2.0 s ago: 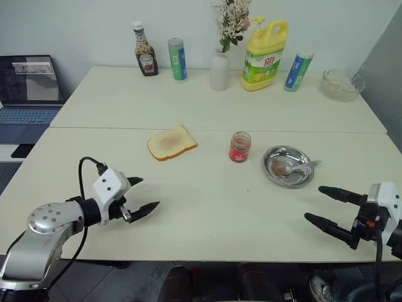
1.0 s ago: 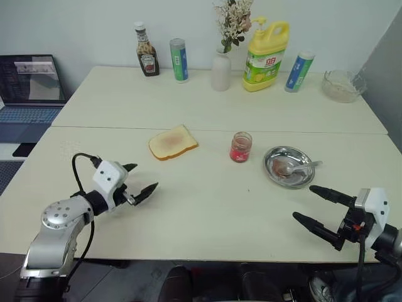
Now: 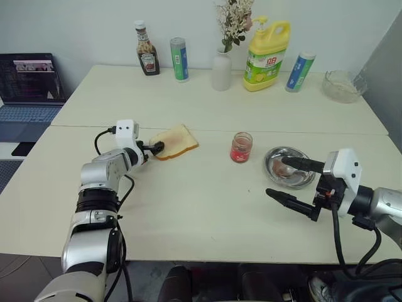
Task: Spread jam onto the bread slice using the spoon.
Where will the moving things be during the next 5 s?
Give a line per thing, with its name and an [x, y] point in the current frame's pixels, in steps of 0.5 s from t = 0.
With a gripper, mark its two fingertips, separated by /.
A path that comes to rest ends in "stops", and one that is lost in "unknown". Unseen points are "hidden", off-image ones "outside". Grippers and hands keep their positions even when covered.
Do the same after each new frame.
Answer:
slice of white bread: [174, 143] [176, 142] [181, 155] [195, 183] [217, 198] [212, 198] stops
left gripper: [163, 145]/[154, 150] [166, 145]/[161, 149] [170, 158]/[168, 161] [182, 183]/[179, 185] [204, 196]/[202, 198] [199, 199]/[184, 186] [186, 182]/[171, 157] [205, 200]/[203, 164] [212, 203]/[211, 166] [213, 199]/[211, 163] [212, 193]/[207, 159]
right gripper: [266, 191]/[281, 160] [263, 190]/[278, 159] [263, 194]/[277, 163] [267, 207]/[278, 174] [272, 224]/[280, 190] [273, 227]/[280, 193] [274, 213]/[285, 182] [308, 178]/[332, 174] [312, 165]/[316, 162] [312, 158]/[313, 155] [315, 154]/[314, 150]

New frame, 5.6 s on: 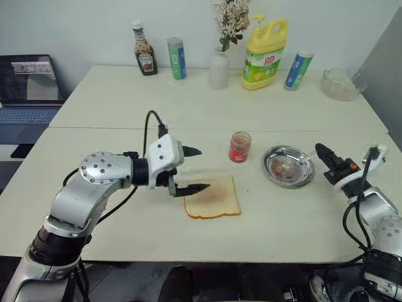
metal spoon: [300, 162] [266, 128] [252, 124] [245, 133] [243, 139] [243, 138] [244, 138] [247, 131] [249, 129] [251, 129] [250, 121]
left gripper: [210, 185]/[202, 153] [200, 180]/[189, 152] [206, 175]/[192, 147] [204, 178]/[191, 150] [205, 180]/[192, 151] [204, 180]/[192, 151] stops
right gripper: [317, 150]/[317, 145] [279, 106]/[277, 99] [254, 107]/[253, 101] [240, 120]/[240, 115] [237, 129]/[238, 124] [242, 126]/[243, 121] [247, 125]/[246, 121] [256, 115]/[255, 111] [262, 114]/[261, 110] [267, 113]/[266, 109] [268, 104]/[267, 100]

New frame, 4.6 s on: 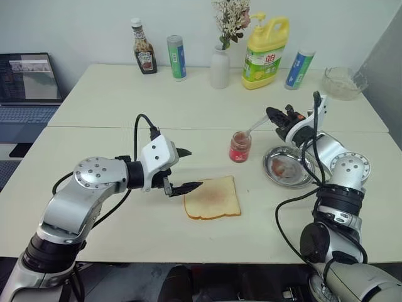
metal spoon: [251, 128] [249, 120] [231, 133] [212, 167] [209, 174] [211, 170] [212, 168] [226, 169] [226, 177] [217, 189] [209, 184]
left gripper: [203, 182]/[192, 154] [201, 182]/[190, 153] [187, 196]/[176, 166] [183, 216]/[171, 185] [190, 215]/[177, 185] [190, 214]/[178, 184] [190, 215]/[179, 185] [190, 215]/[179, 185] [189, 216]/[179, 185] [188, 218]/[180, 187] [183, 217]/[174, 186]
right gripper: [268, 113]/[267, 109] [267, 102]/[266, 97] [245, 111]/[243, 106] [212, 146]/[211, 142] [202, 156]/[203, 151] [202, 155]/[203, 150] [203, 152]/[204, 147] [229, 149]/[228, 145] [236, 157]/[235, 152] [231, 171]/[229, 166] [220, 164]/[219, 160]

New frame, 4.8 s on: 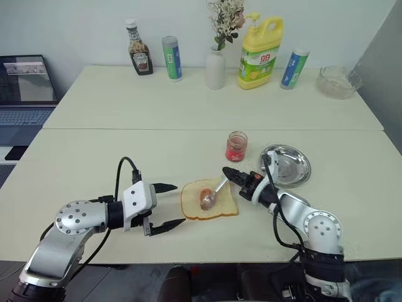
metal spoon: [214, 193] [209, 180] [218, 180] [224, 189] [223, 182] [205, 194] [217, 176] [222, 192] [267, 171] [298, 164] [296, 165]
left gripper: [186, 219]/[178, 187] [182, 215]/[173, 185] [183, 215]/[174, 184] [184, 214]/[176, 183] [184, 216]/[176, 185] [183, 220]/[176, 189] [184, 220]/[177, 189] [187, 220]/[180, 187] [213, 200]/[205, 167] [244, 187]/[236, 154] [252, 182]/[243, 149]
right gripper: [224, 172]/[223, 168] [222, 161]/[220, 157] [231, 163]/[230, 158] [238, 172]/[236, 167] [238, 166]/[236, 161] [217, 174]/[216, 170] [231, 157]/[229, 152] [233, 172]/[231, 168] [284, 155]/[283, 151] [318, 153]/[317, 148] [314, 154]/[314, 149]

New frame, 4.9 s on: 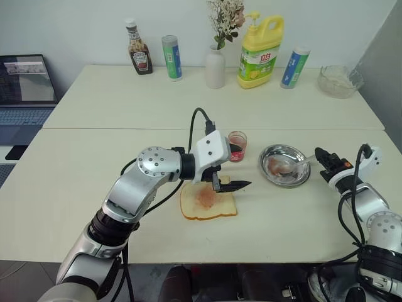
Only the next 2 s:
left gripper: [252, 182]/[243, 149] [252, 182]/[243, 149] [240, 177]/[230, 145] [227, 172]/[216, 141] [202, 169]/[190, 141]
right gripper: [317, 154]/[316, 148] [305, 158]/[304, 152] [300, 159]/[310, 151] [296, 160]/[316, 149] [293, 171]/[315, 155]

